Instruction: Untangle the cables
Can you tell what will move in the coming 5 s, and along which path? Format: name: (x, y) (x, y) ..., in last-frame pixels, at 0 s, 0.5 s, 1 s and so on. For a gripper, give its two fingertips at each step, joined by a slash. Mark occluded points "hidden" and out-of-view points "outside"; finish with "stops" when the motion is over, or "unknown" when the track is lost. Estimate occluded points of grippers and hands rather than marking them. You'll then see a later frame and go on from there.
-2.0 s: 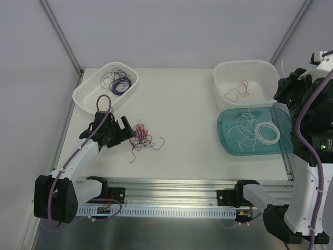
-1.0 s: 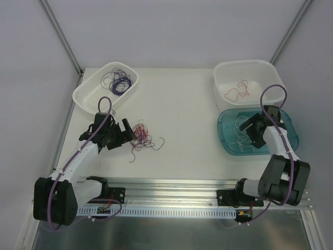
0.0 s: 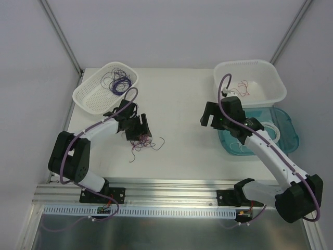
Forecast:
thin red cable: (138, 136) (155, 140) (155, 140) (155, 140) (155, 139) (152, 138) (147, 129) (140, 114) (132, 107) (132, 110) (145, 119)
long thin red cable: (141, 138) (160, 141) (160, 141) (160, 141) (160, 141) (158, 140) (161, 135) (175, 128) (180, 126) (181, 128) (177, 128)
short thin red cable: (142, 140) (160, 143) (160, 143) (160, 143) (160, 143) (159, 142) (162, 138) (177, 132) (182, 129) (182, 130) (178, 130)
thin purple cable: (144, 143) (162, 146) (162, 146) (162, 146) (162, 146) (160, 145) (163, 141) (173, 135) (175, 132) stops
robot's left gripper: (140, 139)/(151, 135) (156, 136)/(169, 135) (147, 131)/(158, 134) (150, 132)/(158, 135) (154, 136)/(158, 137) (156, 136)/(157, 136) (149, 121)/(149, 121) (111, 100)/(112, 100) (79, 91)/(79, 91) (110, 100)/(111, 100) (140, 112)/(141, 112)
robot's right gripper: (202, 120)/(219, 123) (192, 121)/(208, 122) (180, 132)/(189, 130) (177, 134)/(185, 132) (172, 136)/(178, 135) (161, 141)/(166, 140) (168, 140)/(168, 140) (195, 134)/(195, 134) (206, 130)/(206, 130) (203, 126)/(211, 125) (172, 122)/(183, 116)

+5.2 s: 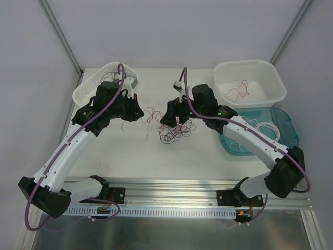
thin red cable: (149, 120) (152, 122) (154, 122) (130, 109) (128, 105) (142, 107) (147, 109) (148, 109) (174, 99) (212, 78) (246, 61)
robot's left gripper: (143, 113)/(144, 113) (147, 116)/(147, 116) (145, 119)/(146, 119) (131, 111)/(131, 111) (126, 93)/(127, 93) (141, 99)/(141, 99) (144, 103)/(145, 103) (144, 103)/(145, 103) (143, 114)/(144, 114) (138, 115)/(155, 116) (137, 124)/(153, 125)
robot's right gripper: (161, 121)/(171, 114) (150, 118)/(151, 117) (165, 116)/(165, 116) (194, 118)/(194, 118) (190, 124)/(201, 122) (165, 109)/(177, 107) (154, 105)/(163, 104) (155, 106)/(157, 106) (178, 93)/(178, 93) (221, 64)/(221, 64) (260, 42)/(260, 42)

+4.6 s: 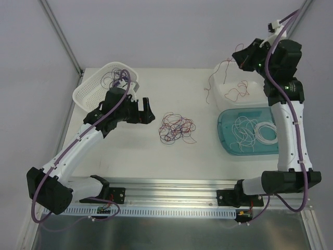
thin red cable: (223, 72) (247, 64) (238, 88) stops
long thin red cable: (177, 127) (177, 127) (177, 127) (177, 127) (178, 126) (179, 122) (177, 119) (174, 120) (174, 119) (177, 112) (188, 108)
short thin red cable: (180, 131) (180, 131) (180, 131) (180, 131) (180, 130) (180, 128) (176, 128) (174, 132) (174, 130) (171, 127) (161, 133)
thin purple cable: (173, 132) (173, 132) (173, 132) (173, 132) (173, 131) (175, 129) (172, 130) (172, 134) (172, 132) (168, 131) (153, 137)
robot's left gripper: (138, 116)/(155, 117) (137, 125)/(153, 126) (138, 127)/(154, 128) (140, 131)/(156, 131) (137, 139)/(153, 138) (137, 139)/(153, 137) (150, 125)/(164, 123) (162, 120)/(173, 122) (171, 121)/(172, 121) (159, 126)/(160, 126) (134, 137)/(134, 136)
robot's right gripper: (234, 54)/(234, 54) (261, 45)/(261, 45) (240, 66)/(254, 71) (184, 106)/(194, 102) (181, 118)/(185, 117) (180, 114)/(180, 114) (178, 99)/(178, 99) (175, 102)/(175, 102) (172, 103)/(172, 103) (186, 89)/(186, 89) (215, 75)/(215, 75)

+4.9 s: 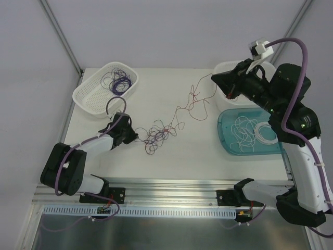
long thin red cable: (188, 108) (188, 108) (176, 119) (172, 125) (172, 126) (175, 122) (190, 114) (204, 114) (205, 108) (202, 107) (192, 106)
short thin red cable: (162, 133) (155, 134) (154, 135) (155, 136) (156, 136) (156, 136) (153, 135) (157, 138) stops
thin purple cable: (154, 137) (145, 137) (143, 139) (143, 139) (143, 139) (143, 139) (143, 138) (146, 140) stops
robot's left gripper: (137, 136)/(137, 136) (121, 138)/(122, 138) (132, 119)/(144, 118) (157, 114)/(166, 121) (164, 119)/(168, 124) (168, 120)/(168, 120) (143, 107)/(143, 107) (119, 115)/(120, 115) (150, 121)/(162, 125) (177, 120)/(185, 131) (186, 117)/(186, 117)
robot's right gripper: (214, 75)/(214, 75) (228, 72)/(228, 72) (187, 97)/(187, 97) (181, 102)/(181, 102) (181, 103)/(181, 103) (181, 103)/(181, 103) (222, 96)/(222, 96) (243, 81)/(243, 81) (230, 67)/(230, 67) (224, 64)/(224, 64) (218, 78)/(218, 78)

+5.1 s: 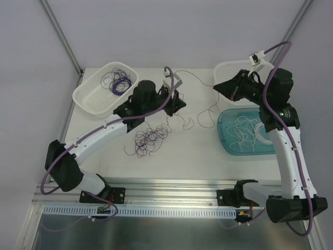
long thin red cable: (190, 106) (175, 107) (168, 107) (161, 108) (156, 110) (156, 110) (156, 110) (156, 110) (166, 113) (173, 110) (177, 105)
short thin red cable: (156, 137) (159, 137) (172, 147) (180, 153) (180, 154) (180, 154) (180, 154) (180, 154) (180, 154) (181, 153) (182, 152)
thin purple cable: (146, 141) (152, 140) (154, 140) (155, 141) (155, 141) (155, 141) (155, 141) (155, 141) (155, 140) (157, 140) (158, 140)
robot's left gripper: (185, 103)/(186, 104) (171, 74)/(171, 75) (152, 62)/(152, 62) (159, 79)/(160, 79) (154, 82)/(154, 82) (154, 82)/(154, 82) (155, 82)/(155, 82) (156, 82)/(156, 82) (146, 88)/(156, 89) (143, 114)/(157, 120) (158, 125)/(168, 131)
robot's right gripper: (215, 86)/(215, 86) (200, 111)/(200, 111) (194, 108)/(194, 108) (166, 121)/(169, 120) (160, 123)/(170, 118) (153, 115)/(163, 109) (143, 115)/(151, 107) (146, 113)/(148, 111) (155, 108)/(155, 108) (173, 89)/(173, 89) (175, 88)/(175, 88)

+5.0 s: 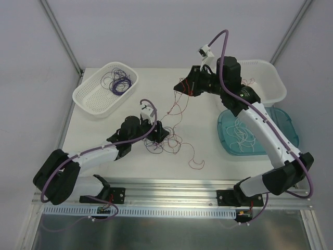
long thin red cable: (177, 105) (204, 80) (236, 68) (261, 60) (260, 50) (261, 41) (255, 65) (244, 87) (237, 90) stops
short thin red cable: (182, 152) (183, 151) (171, 146) (159, 144) (166, 143) (172, 143) stops
thin purple cable: (158, 140) (161, 136) (151, 135) (139, 136) (145, 136) (150, 136) stops
robot's left gripper: (159, 126)/(168, 131) (154, 132)/(160, 133) (137, 134)/(143, 134) (121, 135)/(132, 131) (128, 129)/(144, 127) (130, 132)/(146, 131) (131, 134)/(146, 133) (132, 136)/(147, 135) stops
robot's right gripper: (175, 87)/(175, 87) (212, 50)/(212, 50) (263, 29)/(263, 29) (270, 27)/(270, 27) (270, 23)/(270, 23) outside (284, 26)/(284, 26) (257, 74)/(261, 80) (255, 79)/(268, 90) (197, 108)/(212, 108) (172, 142)/(181, 140)

